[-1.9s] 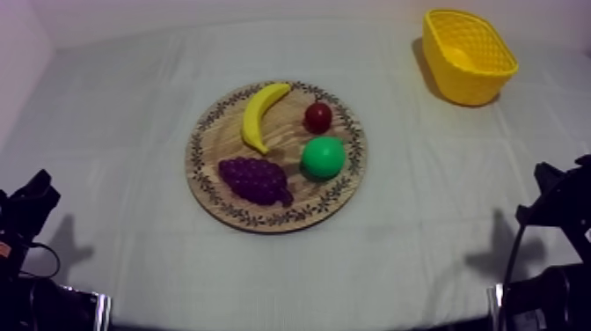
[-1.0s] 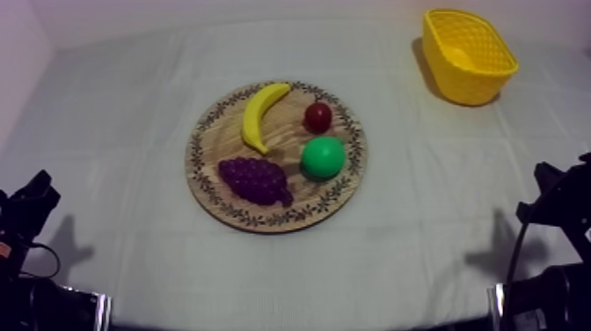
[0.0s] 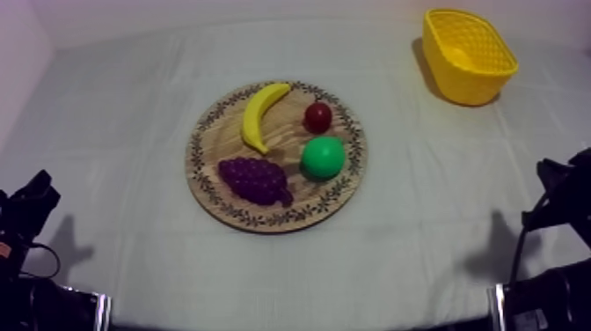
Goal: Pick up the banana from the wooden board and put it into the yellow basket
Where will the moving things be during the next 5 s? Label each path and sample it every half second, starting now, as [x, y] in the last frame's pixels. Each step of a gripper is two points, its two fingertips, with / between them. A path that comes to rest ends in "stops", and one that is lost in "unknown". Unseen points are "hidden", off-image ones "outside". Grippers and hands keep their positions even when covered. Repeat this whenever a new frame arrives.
robot's right gripper: [541, 163]/[544, 162] [554, 73]/[556, 71] outside outside [292, 35]/[299, 34] [258, 63]/[285, 60] [246, 79]/[288, 72] [245, 91]/[288, 83] [249, 109]/[286, 102] [233, 114]/[270, 109] [238, 116]/[265, 113]

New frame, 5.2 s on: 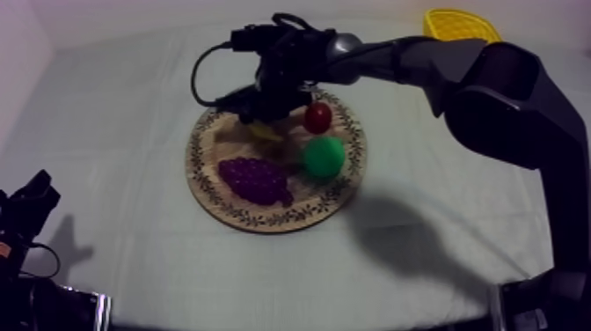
yellow banana: [260, 113] [282, 80] [399, 3] [492, 18] [482, 34] [472, 50] [467, 58] [464, 64] stops
robot's right gripper: [244, 119]/[267, 114] [265, 83]/[288, 79] outside [477, 10]/[495, 13] [465, 33]/[482, 34] [454, 49]/[470, 49] [444, 54]/[466, 53] [495, 41]/[497, 42] [539, 77]/[539, 77] [529, 166]/[530, 165] [537, 167]/[538, 167]

